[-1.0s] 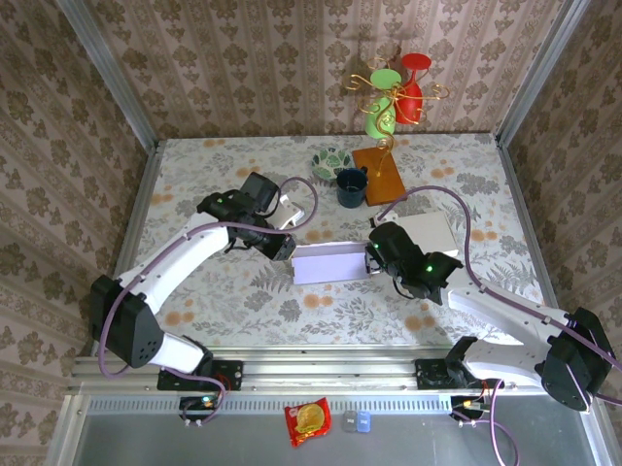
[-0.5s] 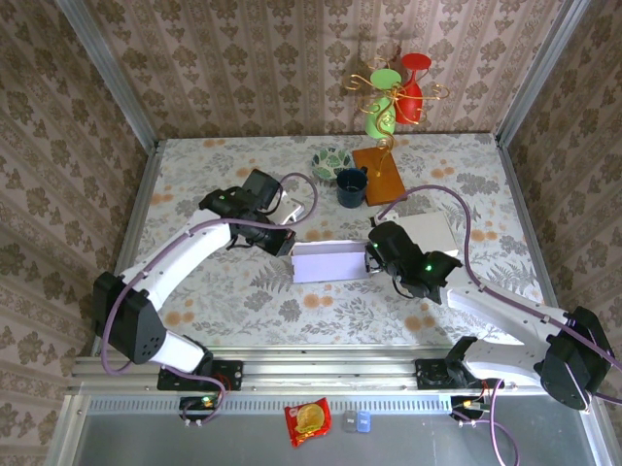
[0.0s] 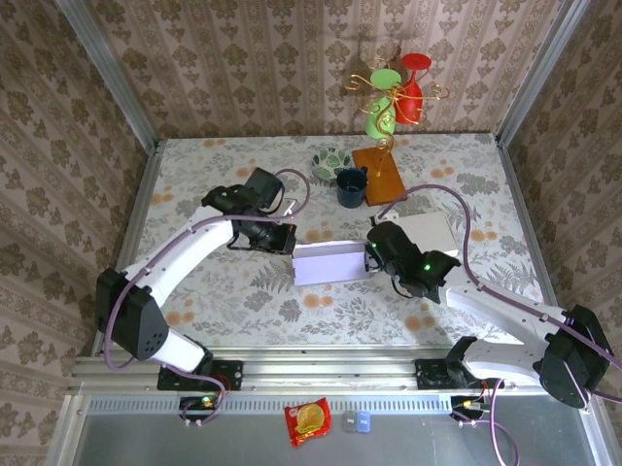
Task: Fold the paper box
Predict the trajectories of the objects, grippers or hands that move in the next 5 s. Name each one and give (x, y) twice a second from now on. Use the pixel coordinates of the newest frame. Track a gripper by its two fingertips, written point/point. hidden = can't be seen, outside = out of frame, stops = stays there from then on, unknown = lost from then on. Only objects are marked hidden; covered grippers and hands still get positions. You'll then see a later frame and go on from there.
robot's right gripper: (374, 244)/(374, 244) (374, 244)/(375, 244) (374, 244)/(375, 243) (374, 244)/(375, 244) (369, 250)/(391, 252) (380, 232)/(387, 257) (375, 241)/(377, 262) (373, 244)/(374, 256) (374, 246)/(375, 256) stops

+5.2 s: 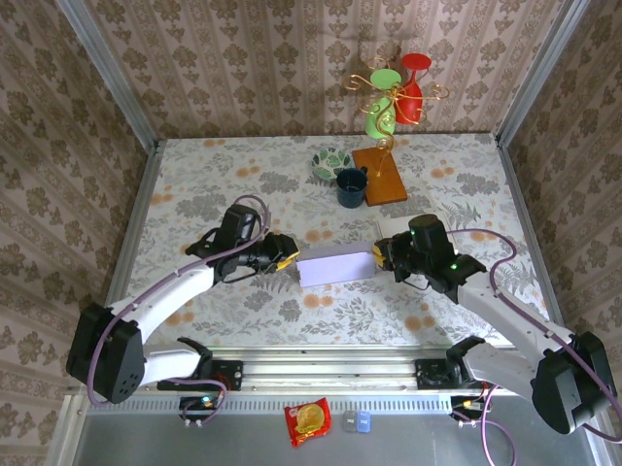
lavender paper box: (336, 265) (336, 265) (336, 265) (336, 265) (337, 266) (339, 268) (338, 267) (329, 256) stops
robot's left gripper: (292, 257)/(298, 251) (293, 259)/(299, 253) (294, 258)/(298, 254) (294, 259)/(298, 256) (294, 259)/(299, 258) (295, 263)/(300, 263) (302, 275)/(309, 276) (287, 270)/(297, 271) (273, 257)/(283, 255) (261, 235)/(271, 232) (228, 226)/(252, 213)
robot's right gripper: (374, 249)/(375, 253) (374, 249)/(375, 254) (374, 250)/(375, 254) (374, 249)/(375, 255) (375, 252)/(376, 258) (373, 244)/(379, 267) (367, 257)/(372, 278) (358, 251)/(362, 262) (354, 249)/(365, 268) (389, 239)/(416, 262) (424, 252)/(461, 255)

